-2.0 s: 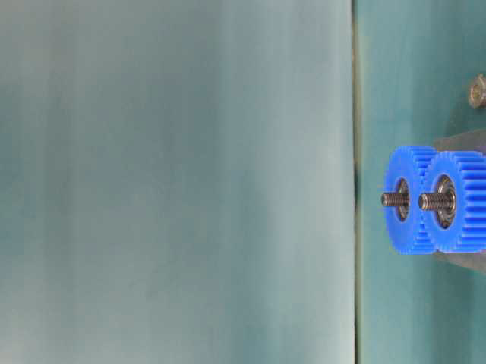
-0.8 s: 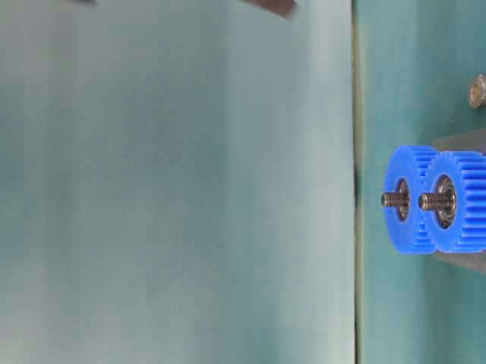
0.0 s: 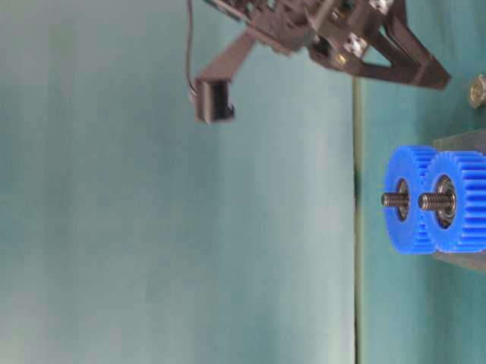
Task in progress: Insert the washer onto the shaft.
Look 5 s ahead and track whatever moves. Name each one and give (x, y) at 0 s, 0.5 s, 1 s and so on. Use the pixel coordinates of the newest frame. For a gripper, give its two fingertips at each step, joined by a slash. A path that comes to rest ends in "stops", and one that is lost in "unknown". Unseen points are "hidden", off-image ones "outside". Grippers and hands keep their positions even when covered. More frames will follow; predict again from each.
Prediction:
metal washer: (478, 91) (478, 91) (478, 91) (462, 97) (397, 124) (364, 179) (378, 201) (385, 200) (393, 200) (397, 200) (400, 200)
black robot gripper: (447, 81)/(433, 80) (483, 94)/(471, 93) (484, 93)/(477, 91) (469, 98)/(463, 96) (406, 124)/(398, 123) (372, 179)/(365, 177) (385, 202)/(378, 200) (392, 201)/(385, 198) (400, 202)/(393, 199) (424, 144)/(402, 151) (450, 79)/(411, 95)

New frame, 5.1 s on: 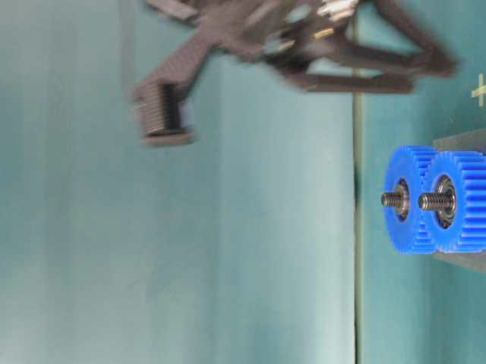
metal washer: hidden hidden hidden hidden hidden hidden (414, 194) (426, 202) (434, 202) (442, 202) (444, 202)
black robot gripper: (455, 67)/(412, 85) outside outside outside outside outside (426, 192)/(416, 191) (425, 198)/(415, 197) (401, 195)/(390, 193) (378, 192)/(366, 190) (314, 134)/(304, 132)

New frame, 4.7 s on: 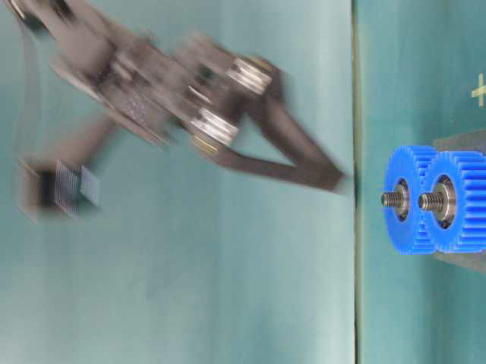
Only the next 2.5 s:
black robot gripper: (344, 184)/(333, 182) (286, 88)/(277, 86) (246, 23)/(238, 19) outside outside outside

